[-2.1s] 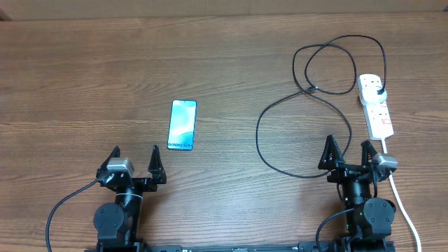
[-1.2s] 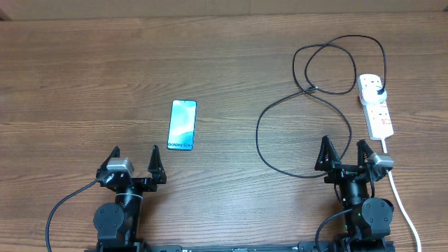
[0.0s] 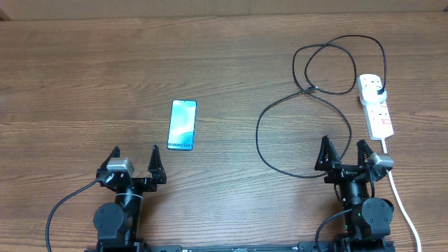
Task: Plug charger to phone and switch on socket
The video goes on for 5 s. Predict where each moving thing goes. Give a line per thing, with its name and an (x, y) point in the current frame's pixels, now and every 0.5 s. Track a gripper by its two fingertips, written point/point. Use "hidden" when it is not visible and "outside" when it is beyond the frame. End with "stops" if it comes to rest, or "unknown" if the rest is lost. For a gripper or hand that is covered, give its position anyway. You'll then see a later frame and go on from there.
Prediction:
robot's left gripper: (119, 149)/(155, 147) (119, 149)/(155, 147) (119, 149)/(155, 147) (119, 149)/(155, 147) (119, 149)/(155, 147) (119, 149)/(155, 147) (123, 148)/(160, 149) (115, 146)/(155, 147) (117, 120)/(158, 123) (145, 93)/(186, 99) (161, 99)/(197, 106)

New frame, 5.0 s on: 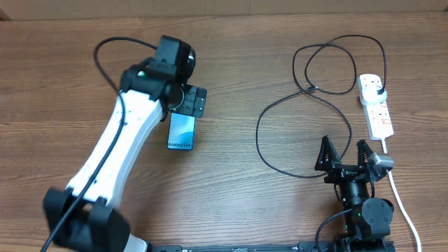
robot's left gripper: (161, 99)/(197, 106) (168, 116)/(201, 122) (163, 115)/(194, 117) (167, 126)/(198, 127) (167, 124)/(197, 125) (167, 125)/(197, 125) (167, 124)/(197, 124) (167, 124)/(197, 123) (167, 123)/(197, 123) (167, 126)/(196, 128) (169, 126)/(193, 126)

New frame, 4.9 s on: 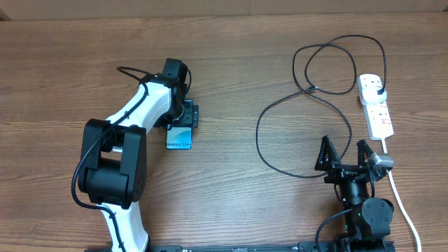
blue-screen smartphone: (180, 125) (189, 126) (217, 136) (228, 142) (232, 137) (231, 134) (225, 132) (215, 129) (205, 127) (195, 125) (195, 125)
robot's left gripper: (169, 126)/(193, 126) (174, 128)/(198, 127) (208, 139)/(227, 131) (223, 147)/(237, 137) (226, 139)/(238, 132) (223, 134)/(238, 129) (215, 132)/(232, 129) (192, 127)/(213, 127) (180, 125)/(201, 125) (174, 126)/(204, 124) (175, 124)/(205, 124)

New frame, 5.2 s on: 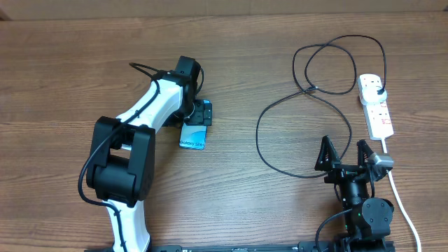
blue-screen smartphone: (195, 125) (194, 125) (194, 125) (194, 125) (194, 125) (193, 124) (205, 129) (226, 138) (244, 131) (252, 123) (253, 123)
robot's left gripper: (176, 124)/(206, 124) (178, 125)/(208, 127) (179, 123)/(209, 126) (179, 122)/(209, 125) (179, 124)/(209, 127) (182, 124)/(205, 126) (189, 125)/(211, 126) (221, 139)/(239, 137) (243, 136)/(253, 125) (252, 127)/(256, 113) (251, 129)/(257, 111)

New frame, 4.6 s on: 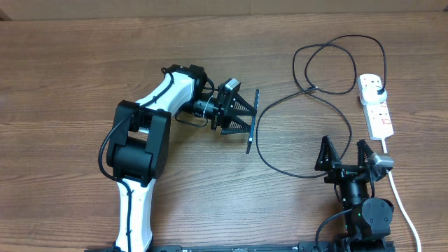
robot's right gripper: (326, 138)/(360, 141) (326, 138)/(360, 141) (326, 138)/(360, 141) (326, 138)/(360, 141) (326, 138)/(360, 141) (326, 138)/(360, 141) (305, 147)/(334, 139) (282, 178)/(292, 159) (283, 176)/(292, 160) (290, 148)/(310, 147) (264, 152)/(294, 150)

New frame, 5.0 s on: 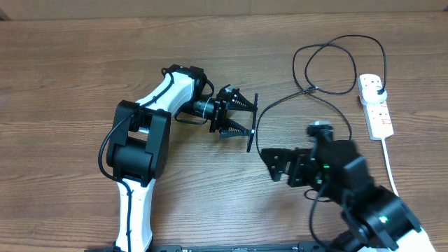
blue-screen smartphone: (253, 123) (253, 123) (253, 123) (253, 123) (253, 123) (253, 123) (253, 123) (253, 122) (251, 122) (267, 124) (302, 129)
robot's left gripper: (251, 130)/(257, 109) (251, 130)/(257, 109) (251, 130)/(257, 109) (251, 130)/(257, 109) (251, 130)/(257, 109) (251, 130)/(257, 109) (251, 130)/(257, 109) (251, 130)/(257, 109) (250, 130)/(257, 108) (244, 129)/(252, 107) (216, 107)/(234, 102)
robot's right gripper: (264, 152)/(294, 150) (239, 141)/(275, 141) (235, 131)/(272, 133) (230, 135)/(262, 136) (231, 129)/(258, 129) (241, 129)/(257, 129) (245, 131)/(254, 131) (251, 132)/(254, 132) (253, 132)/(254, 132) (264, 134)/(264, 134) (308, 144)/(308, 144)

